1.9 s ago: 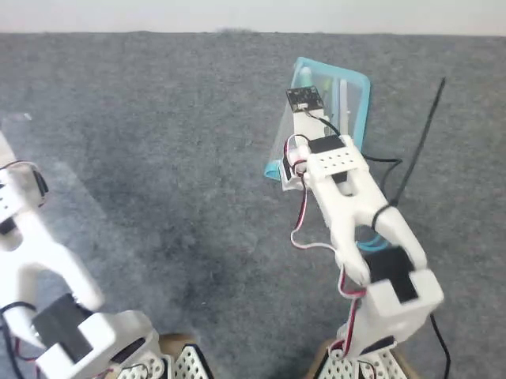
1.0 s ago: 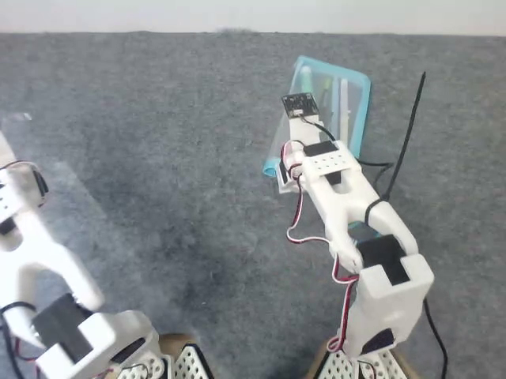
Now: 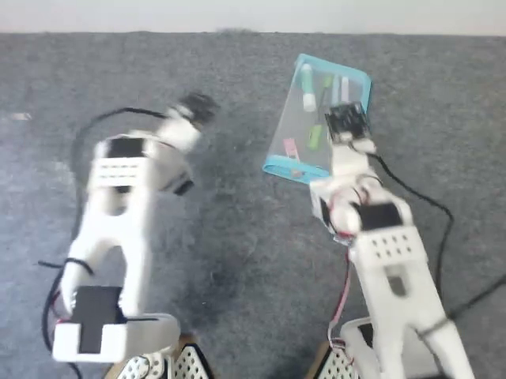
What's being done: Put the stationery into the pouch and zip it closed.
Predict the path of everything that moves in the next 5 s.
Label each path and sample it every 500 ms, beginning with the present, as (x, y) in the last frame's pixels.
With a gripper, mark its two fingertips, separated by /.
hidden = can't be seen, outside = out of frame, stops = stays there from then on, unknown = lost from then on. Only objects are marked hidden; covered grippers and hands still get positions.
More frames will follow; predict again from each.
blue-trimmed mesh pouch: (320, 122) (320, 122) (320, 122) (320, 122) (318, 121) (320, 119) (317, 130) (304, 173) (304, 225) (304, 278) (304, 288)
left gripper: (187, 191)/(158, 170) (231, 189)/(201, 167) (215, 175)/(179, 171) (215, 174)/(178, 171) (207, 173)/(169, 170) (202, 172)/(163, 168) (197, 168)/(155, 165) (189, 186)/(151, 178) (183, 239)/(163, 218) (177, 293)/(176, 257) (193, 304)/(199, 263)
right gripper: (329, 201)/(357, 194) (336, 221)/(364, 215) (332, 215)/(356, 202) (329, 201)/(342, 192) (334, 182)/(346, 177) (332, 144)/(343, 139) (321, 85)/(336, 81) (326, 82)/(343, 78) (343, 137)/(361, 130) (361, 193)/(379, 182) (366, 221)/(384, 210)

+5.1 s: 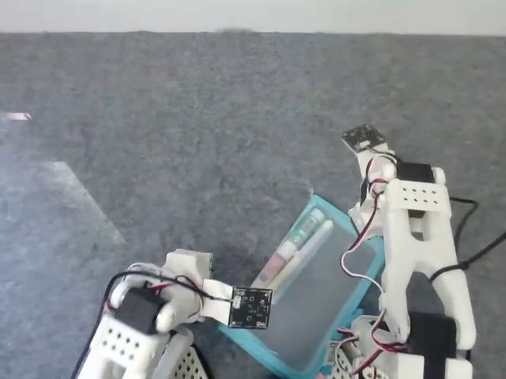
blue-trimmed mesh pouch: (304, 288) (304, 288) (304, 288) (304, 288) (305, 286) (311, 273) (313, 268) (313, 268) (311, 270) (307, 269) (309, 256)
left gripper: (198, 304)/(204, 262) (212, 295)/(207, 252) stops
right gripper: (366, 225)/(384, 215) (360, 245)/(378, 233) (357, 242)/(376, 232) (358, 238)/(374, 229) (362, 228)/(372, 221) (372, 194)/(384, 187) (359, 199)/(375, 193) (349, 213)/(363, 207) (350, 211)/(360, 206) (349, 204)/(359, 200) (353, 177)/(365, 171)

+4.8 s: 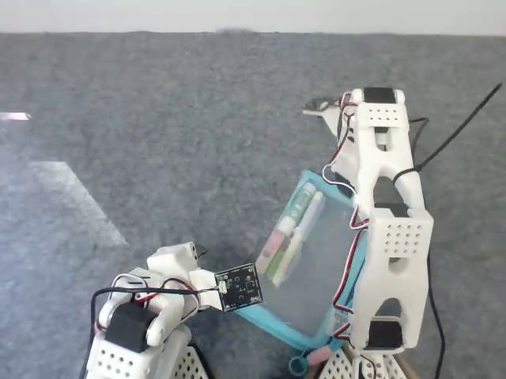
blue-trimmed mesh pouch: (308, 263) (311, 245) (311, 238) (311, 238) (311, 237) (311, 235) (311, 233) (312, 233) (312, 231) stops
left gripper: (212, 295)/(206, 252) (212, 295)/(206, 252) (213, 297)/(207, 253) (213, 298)/(207, 253) (213, 298)/(207, 253) (216, 293)/(207, 248) (227, 279)/(210, 236) (224, 304)/(218, 254) (231, 294)/(217, 246) (238, 284)/(216, 238) (242, 278)/(216, 230)
right gripper: (348, 193)/(358, 189) (360, 151)/(375, 143) (351, 161)/(366, 152) (342, 180)/(354, 173) (345, 178)/(356, 172) (356, 166)/(368, 160) (381, 147)/(398, 141) (366, 178)/(384, 170) (360, 199)/(377, 190) (353, 220)/(371, 210) (347, 230)/(365, 219)

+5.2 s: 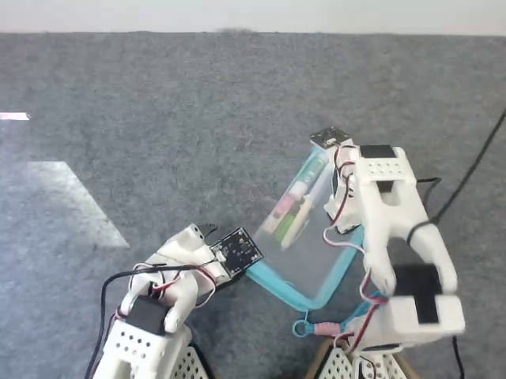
blue-trimmed mesh pouch: (312, 227) (316, 226) (320, 222) (326, 216) (331, 211) (335, 205) (338, 198) (330, 191) (327, 188) stops
left gripper: (244, 276)/(216, 227) (256, 278)/(226, 234) (260, 269)/(233, 231) (261, 257)/(239, 227) (262, 246)/(245, 222) (265, 232)/(250, 212) (268, 218)/(255, 200) (247, 202)/(231, 187) (216, 177)/(194, 169) (132, 180)/(109, 183) (91, 198)/(68, 203)
right gripper: (345, 231)/(363, 220) (348, 235)/(366, 223) (347, 233)/(365, 221) (345, 231)/(363, 219) (343, 228)/(361, 216) (342, 227)/(359, 215) (340, 226)/(357, 214) (339, 228)/(357, 216) (337, 227)/(355, 215) (315, 228)/(332, 214) (306, 233)/(320, 215)

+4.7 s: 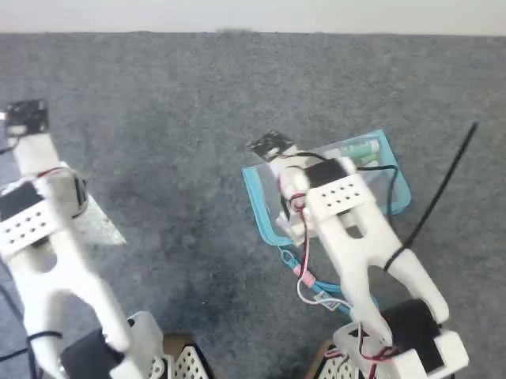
blue-trimmed mesh pouch: (327, 188) (326, 186) (325, 185) (324, 185) (323, 184) (323, 183) (323, 181) (323, 181) (322, 179) (322, 176) (321, 172)
left gripper: (85, 191)/(63, 197) (94, 203)/(72, 206) (104, 216)/(81, 215) (104, 217)/(81, 215) (104, 218)/(81, 215) (105, 218)/(82, 216) (106, 219)/(83, 216) (120, 220)/(95, 215) (130, 221)/(104, 213) stops
right gripper: (300, 231)/(318, 215) (309, 235)/(321, 216) (318, 240)/(324, 216) (307, 247)/(312, 223) (302, 247)/(308, 224) (303, 244)/(309, 221) (303, 241)/(311, 218) (302, 243)/(309, 220) (300, 236)/(305, 215) (300, 229)/(304, 212) (301, 226)/(304, 212)

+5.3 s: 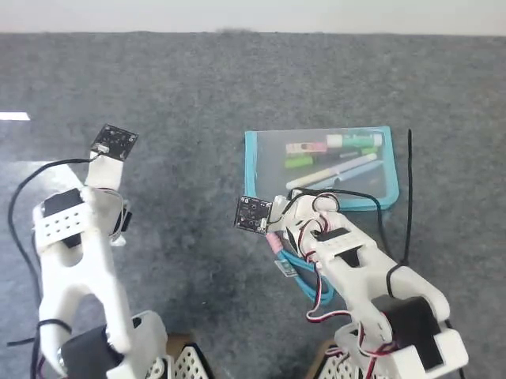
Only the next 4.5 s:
blue-trimmed mesh pouch: (321, 170) (323, 171) (322, 171) (309, 165) (301, 190) (299, 209) (299, 209) (301, 206) (305, 199) (305, 218)
left gripper: (130, 221)/(104, 213) (130, 221)/(104, 213) (130, 220)/(104, 212) (174, 199)/(137, 185) (170, 176)/(125, 167) (140, 170)/(94, 166) (113, 177)/(71, 174) (95, 178)/(55, 176) (90, 171)/(50, 169) (112, 166)/(69, 161)
right gripper: (301, 223)/(304, 212) (304, 219)/(307, 208) (300, 208)/(304, 197) (292, 172)/(297, 162) (298, 187)/(303, 172) (302, 221)/(305, 203) (297, 245)/(300, 229) (295, 252)/(298, 238) (297, 234)/(300, 223) (294, 221)/(301, 205)

